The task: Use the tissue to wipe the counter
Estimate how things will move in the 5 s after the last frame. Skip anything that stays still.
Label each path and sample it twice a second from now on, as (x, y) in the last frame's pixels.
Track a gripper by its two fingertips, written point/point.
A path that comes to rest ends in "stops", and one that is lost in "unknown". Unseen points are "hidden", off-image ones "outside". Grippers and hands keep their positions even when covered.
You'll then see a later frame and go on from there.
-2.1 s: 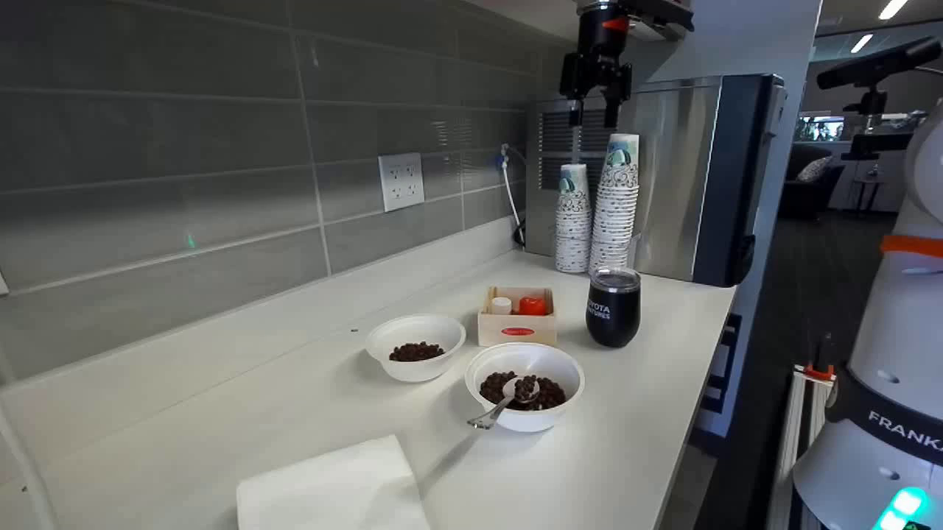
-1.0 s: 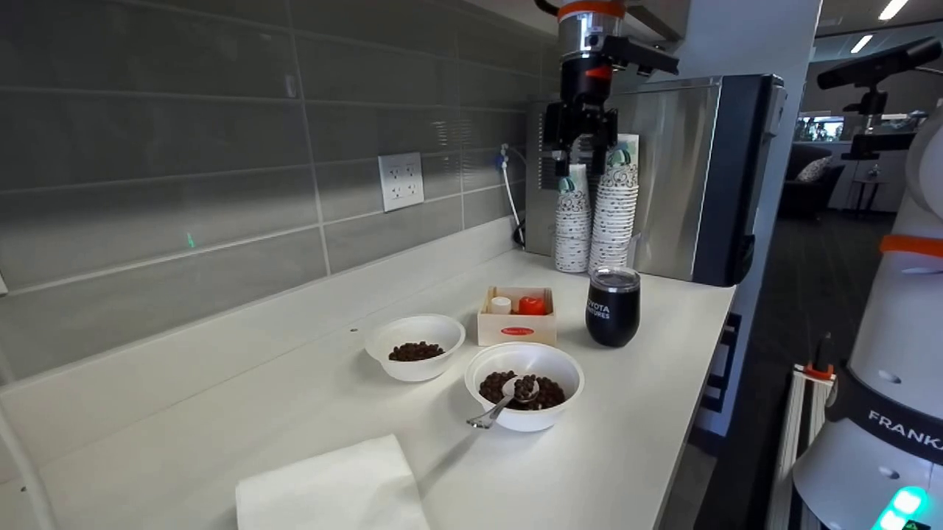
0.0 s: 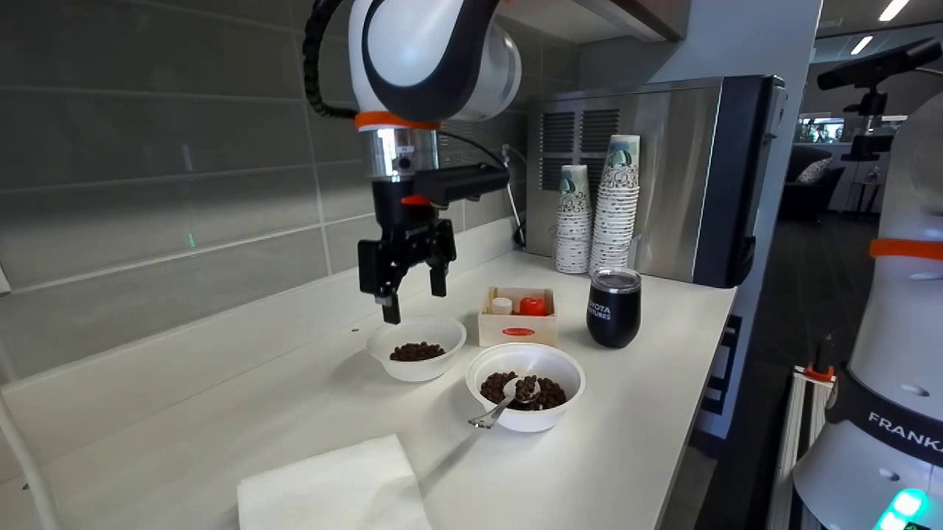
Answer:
white tissue: (333, 501) (333, 501) (333, 501) (330, 506) (321, 484) (319, 454) (397, 340) (475, 225) (550, 162) (576, 188) (571, 237)
gripper: (438, 293)/(396, 318) (392, 377)/(349, 424) (379, 443)/(343, 509) (363, 469)/(339, 517) (333, 465)/(330, 471) (355, 389)/(352, 393) (446, 310)/(443, 312) (513, 209)/(509, 209) (587, 141)/(584, 141) (611, 179)/(607, 179) (584, 225)/(581, 225)

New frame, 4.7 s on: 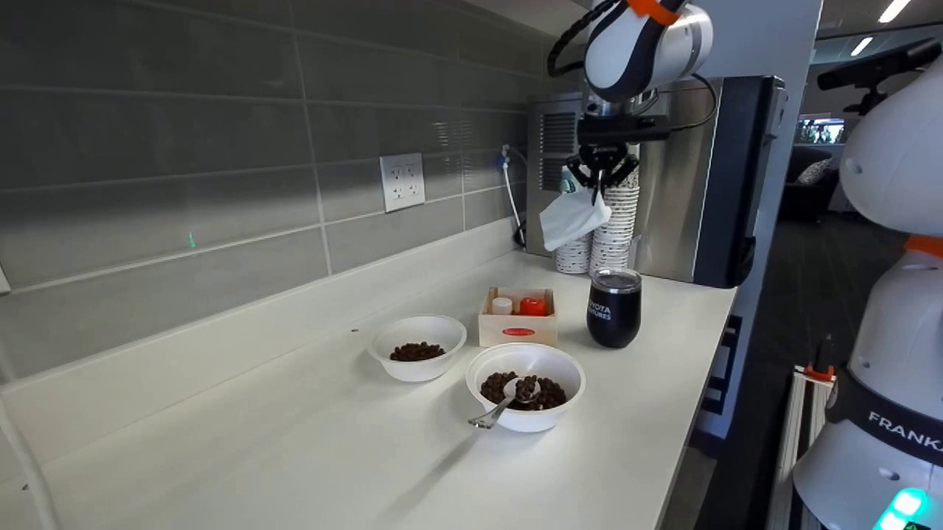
white tissue: (575, 213) (567, 258) (563, 284) (534, 279) (505, 284) (497, 284) (526, 278) (532, 281) (516, 291) (529, 292) (561, 289)
gripper: (598, 202)/(595, 202) (581, 245)/(578, 245) (589, 278)/(586, 279) (556, 273)/(554, 273) (523, 267)/(520, 267) (510, 279)/(507, 279) (555, 271)/(552, 272) (555, 279)/(552, 279) (528, 298)/(525, 298) (562, 289)/(559, 290) (592, 291)/(589, 292)

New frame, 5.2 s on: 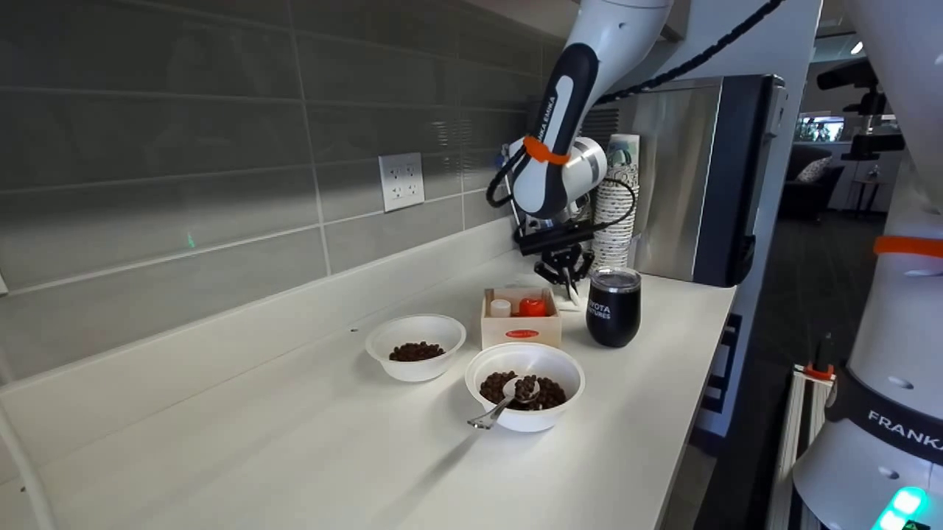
white tissue: (547, 294) (528, 303) (563, 294) (563, 301) (565, 308) (587, 310) (627, 307) (643, 306) (619, 302) (565, 291) (525, 277)
gripper: (575, 295)/(572, 295) (555, 301)/(553, 302) (605, 296)/(602, 296) (619, 305)/(616, 305) (585, 313)/(582, 314) (607, 309)/(604, 310) (655, 308)/(652, 309) (681, 309)/(677, 309) (650, 306)/(647, 306) (592, 292)/(589, 292) (550, 275)/(547, 274)

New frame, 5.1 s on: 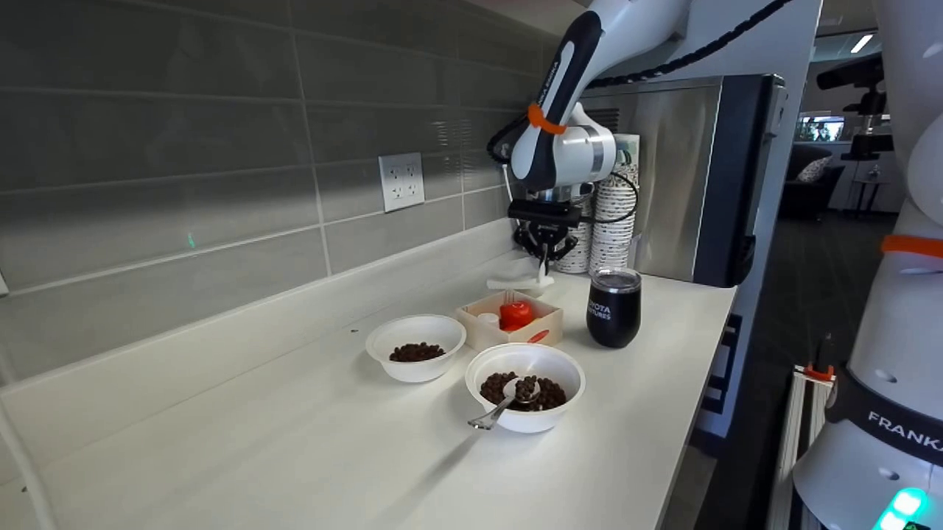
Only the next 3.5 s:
white tissue: (520, 275) (503, 261) (476, 267) (407, 309) (351, 368) (315, 400) (292, 423) (286, 431)
gripper: (545, 272)/(542, 272) (528, 257)/(525, 256) (506, 249)/(503, 250) (445, 282)/(441, 283) (397, 340)/(394, 341) (351, 362)/(347, 364) (351, 369)/(329, 383) (352, 348)/(310, 376)

